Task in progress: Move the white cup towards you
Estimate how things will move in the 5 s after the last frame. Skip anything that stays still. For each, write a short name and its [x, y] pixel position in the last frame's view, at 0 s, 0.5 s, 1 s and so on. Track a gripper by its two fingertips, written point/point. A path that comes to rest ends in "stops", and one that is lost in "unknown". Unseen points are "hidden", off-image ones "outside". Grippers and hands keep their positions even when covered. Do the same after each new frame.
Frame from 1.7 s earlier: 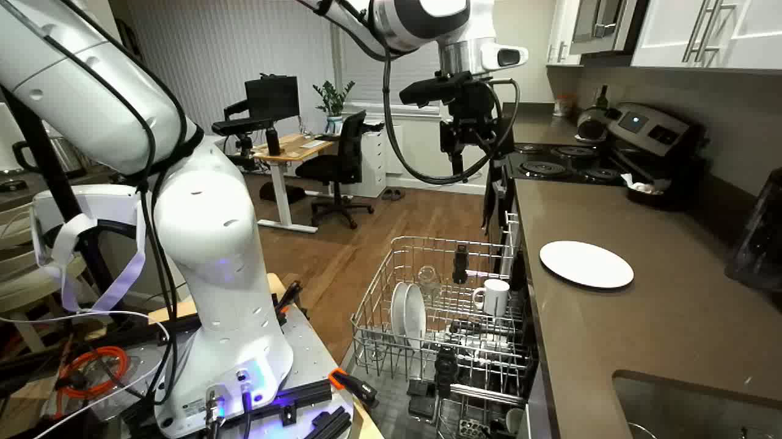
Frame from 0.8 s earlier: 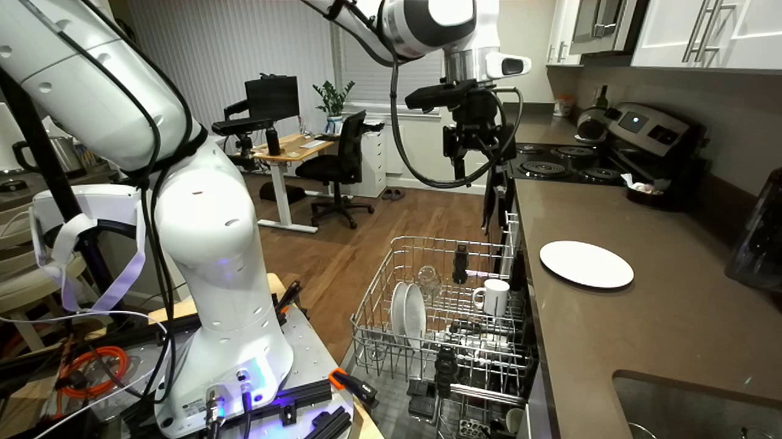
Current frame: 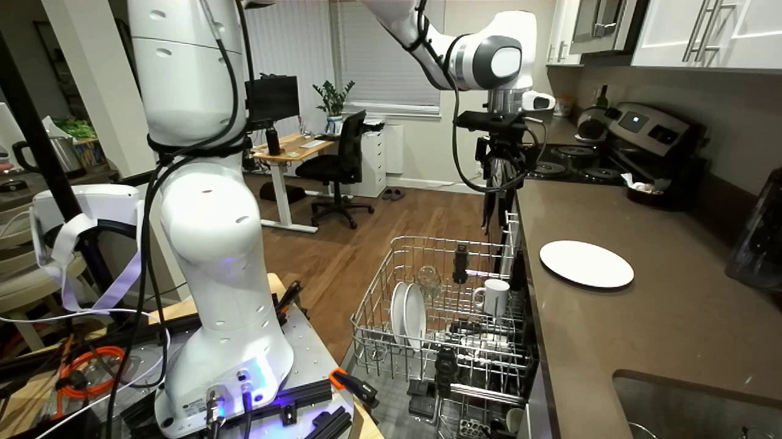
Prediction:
gripper: [518, 188]/[488, 180] [507, 194]/[481, 186] [520, 213]/[495, 204] [521, 214]/[496, 205] [497, 235]/[477, 225] [485, 248]/[472, 237] [482, 276]/[474, 264] [482, 279]/[475, 266] [481, 285]/[474, 273] [487, 290]/[480, 279] [487, 290]/[483, 284]

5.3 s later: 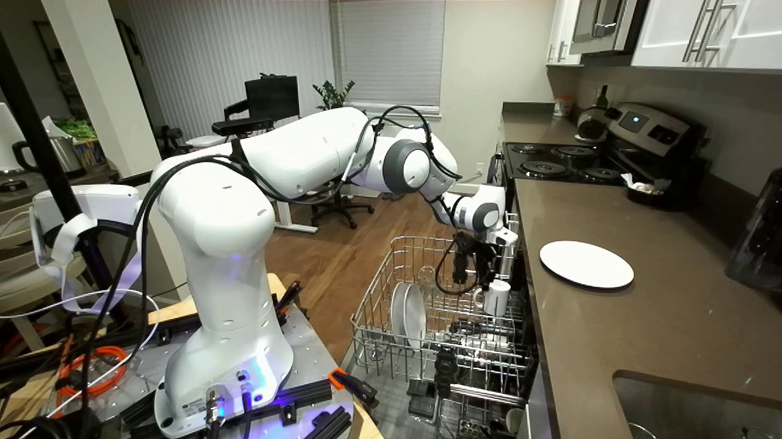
white cup: [494, 298] [495, 298] [495, 298] [495, 296] [495, 289] [495, 284] [493, 281] [488, 277] [480, 272] [472, 273] [467, 280]
gripper: [486, 291]/[483, 286] [484, 297]/[482, 292] [483, 298]/[482, 295] [483, 297]/[481, 294] [483, 289]/[482, 287] [483, 285]/[482, 283] [482, 280]/[481, 278] [478, 276]/[477, 274] [468, 272]/[467, 270] [459, 271]/[459, 269] [453, 280]/[453, 277]

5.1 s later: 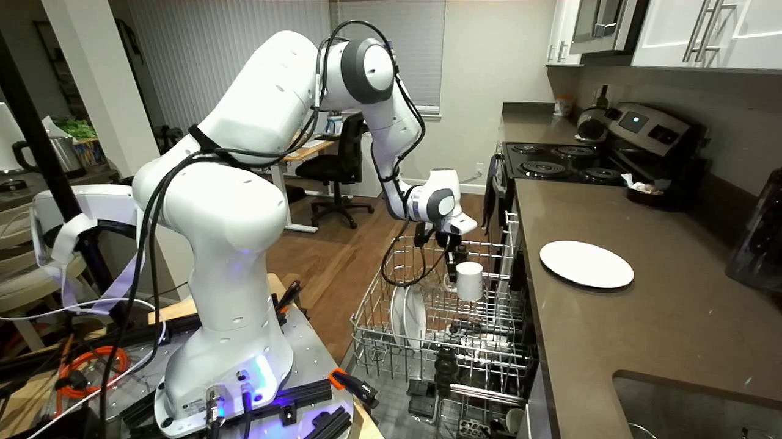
white cup: [467, 282] [469, 287] [471, 291] [473, 293] [475, 296] [475, 297] [475, 298] [475, 299] [475, 302] stops
gripper: [453, 281]/[453, 279] [454, 288]/[454, 285] [455, 291]/[456, 288] [455, 294]/[456, 291] [458, 297]/[459, 293] [459, 294]/[460, 290] [461, 295]/[461, 291] [461, 296]/[461, 293] [461, 299]/[461, 296] stops

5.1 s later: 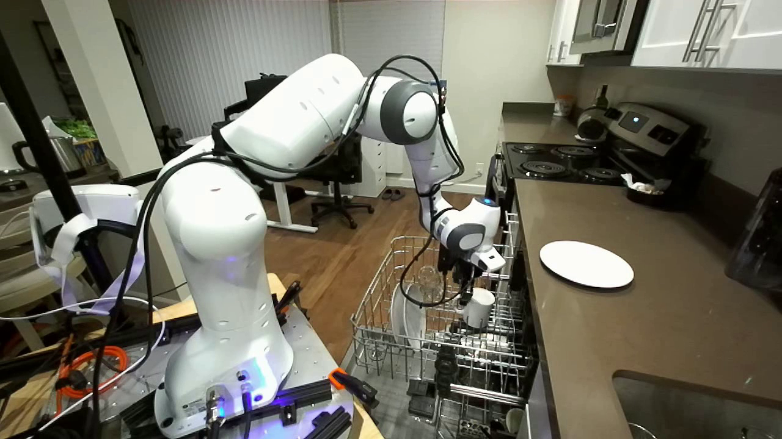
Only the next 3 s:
gripper: [462, 305]/[463, 301] [462, 305]/[463, 301] [463, 304]/[463, 301] [462, 305]/[462, 300] [463, 306]/[463, 292] [467, 303]/[467, 285] [468, 297]/[467, 280]

